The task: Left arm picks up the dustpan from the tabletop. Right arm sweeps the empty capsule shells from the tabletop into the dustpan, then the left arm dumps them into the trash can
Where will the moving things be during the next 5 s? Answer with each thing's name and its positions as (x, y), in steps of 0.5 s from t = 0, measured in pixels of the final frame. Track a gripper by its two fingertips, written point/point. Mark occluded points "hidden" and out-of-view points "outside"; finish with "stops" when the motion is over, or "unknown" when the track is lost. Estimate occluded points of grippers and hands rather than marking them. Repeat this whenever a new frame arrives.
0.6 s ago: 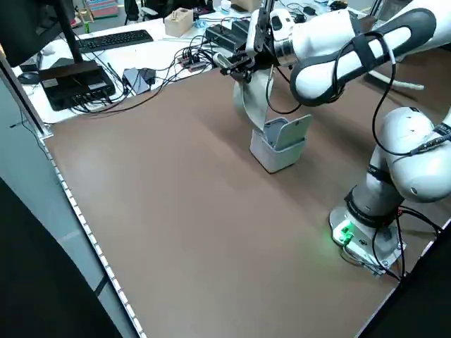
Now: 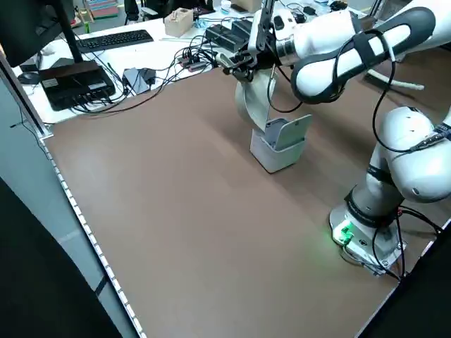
pale green dustpan: (252, 94) (253, 93) (254, 92) (254, 92) (255, 95) (256, 100) (258, 104) (257, 99) (254, 91) (251, 82) (239, 87)
black robot gripper: (225, 72)/(229, 65) (226, 70)/(231, 63) (228, 69)/(232, 61) (227, 68)/(232, 61) (228, 72)/(232, 64) (229, 77)/(233, 69) (231, 82)/(234, 74) (225, 79)/(229, 72) (218, 74)/(221, 67) (210, 69)/(213, 62) (198, 81)/(200, 74)

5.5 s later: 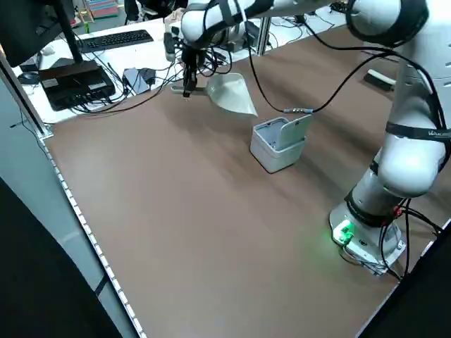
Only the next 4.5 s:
pale green dustpan: (225, 94) (218, 108) (213, 118) stops
black robot gripper: (186, 96)/(187, 89) (183, 114)/(183, 106) (182, 126)/(180, 119) (181, 131)/(179, 123) (179, 119)/(174, 108) (178, 108)/(169, 93) (192, 70)/(195, 61) (206, 42)/(218, 37) (217, 39)/(233, 33) (229, 35)/(247, 29)

